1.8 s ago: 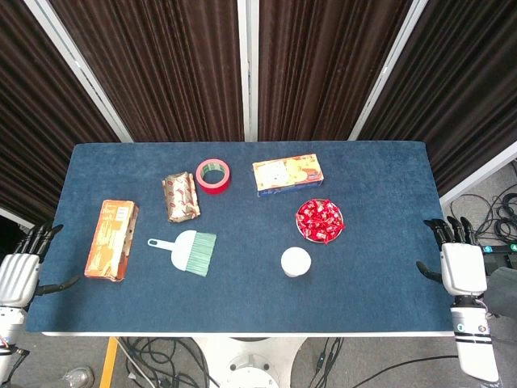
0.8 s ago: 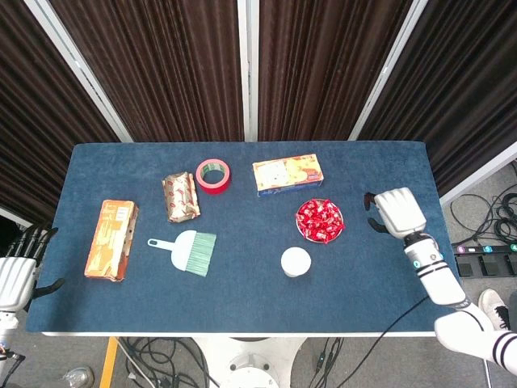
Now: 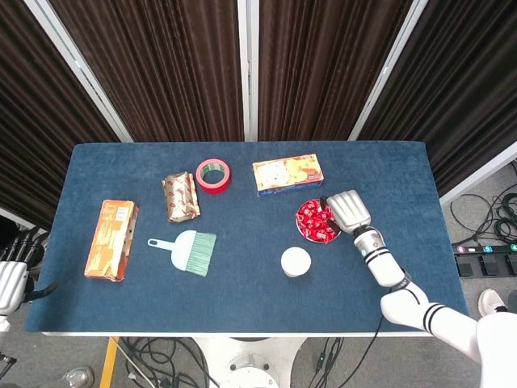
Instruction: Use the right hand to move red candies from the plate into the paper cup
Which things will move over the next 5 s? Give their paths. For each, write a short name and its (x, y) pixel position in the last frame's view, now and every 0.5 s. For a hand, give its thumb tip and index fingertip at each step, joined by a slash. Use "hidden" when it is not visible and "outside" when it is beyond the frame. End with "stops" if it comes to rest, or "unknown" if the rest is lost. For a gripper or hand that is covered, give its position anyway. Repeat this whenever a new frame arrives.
red wrapped candy: (318, 225) (318, 225) (318, 225) (318, 224) (317, 223) (309, 226) (297, 247) (300, 262) stops
right robot hand: (329, 221)/(323, 208) (326, 226)/(319, 211) (322, 229)/(314, 213) (320, 228)/(314, 217) (317, 227)/(313, 219) (309, 229)/(306, 221) (302, 251)/(298, 244) (308, 261)/(303, 251) (323, 244)/(318, 232) (341, 234)/(335, 222) (340, 234)/(333, 221)

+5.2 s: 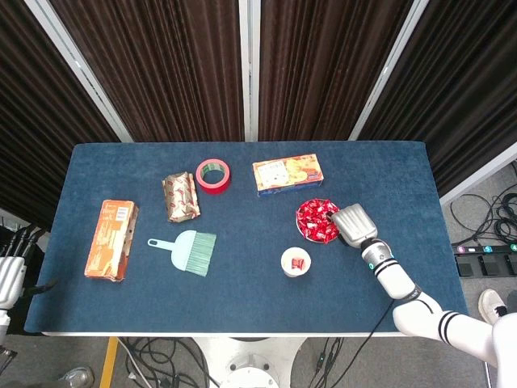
red wrapped candy: (330, 226) (330, 226) (330, 226) (329, 224) (313, 231) (299, 253) (292, 266) stops
right robot hand: (338, 235)/(331, 221) (335, 235)/(329, 222) (333, 231)/(328, 223) (331, 229)/(326, 220) (313, 237)/(308, 227) (307, 256)/(299, 246) (316, 249)/(309, 238) (334, 230)/(328, 219) (336, 224)/(329, 214) (334, 223)/(327, 213) (331, 222)/(325, 213)

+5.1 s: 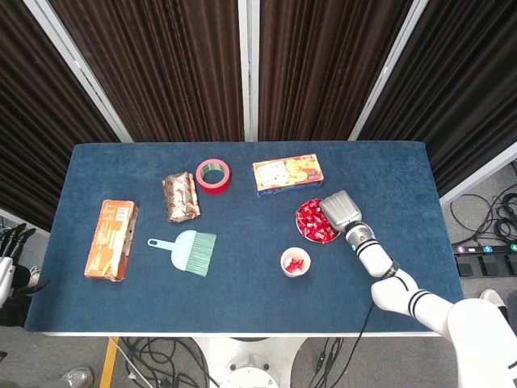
red wrapped candy: (326, 217) (326, 217) (316, 227) (302, 253) (296, 260) stops
right robot hand: (330, 222)/(325, 213) (330, 222)/(324, 213) (321, 231)/(314, 222) (307, 256)/(299, 246) (304, 264)/(292, 252) (317, 244)/(307, 229) (331, 224)/(323, 212) (325, 222)/(317, 210) (325, 222)/(318, 212) (324, 221)/(318, 213) (320, 219)/(313, 210)

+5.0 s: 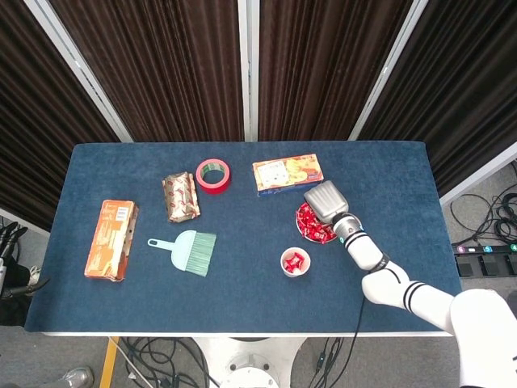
red wrapped candy: hidden (297, 252) (291, 261) stops
right robot hand: (320, 219)/(313, 209) (305, 249)/(295, 239) (301, 262)/(289, 248) (314, 244)/(302, 229) (324, 229)/(317, 216) (320, 230)/(314, 216) stops

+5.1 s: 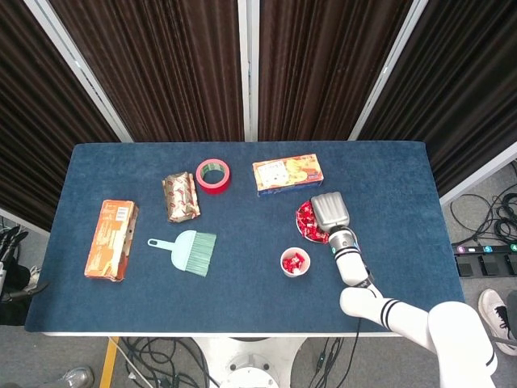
red wrapped candy: (312, 221) (312, 221) (312, 221) (312, 221) (312, 221) (312, 221) (308, 219) (301, 240) (296, 258) (295, 262) (294, 263)
right robot hand: (319, 230)/(315, 217) (319, 230)/(314, 217) (317, 229)/(312, 216) (316, 228)/(311, 216) (315, 227)/(311, 217) (315, 226)/(311, 217) (312, 224)/(308, 215) (306, 243)/(301, 233) (302, 261)/(295, 250) (307, 255)/(300, 240) (320, 248)/(313, 231)

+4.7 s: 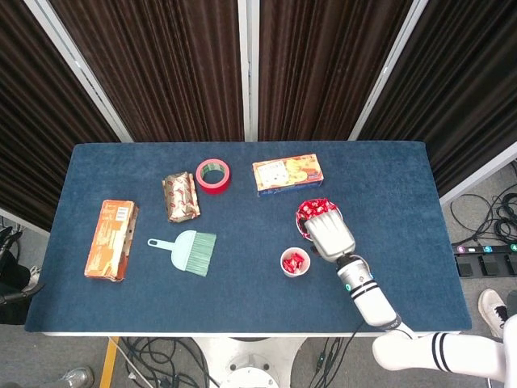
right robot hand: (312, 248)/(305, 232) (326, 248)/(319, 230) (325, 245)/(318, 228) (325, 246)/(319, 228) (326, 246)/(320, 228) (324, 244)/(319, 227) (322, 244)/(317, 226) (322, 242)/(317, 226) (322, 240)/(317, 227) (321, 238)/(316, 228) (320, 235)/(316, 224)

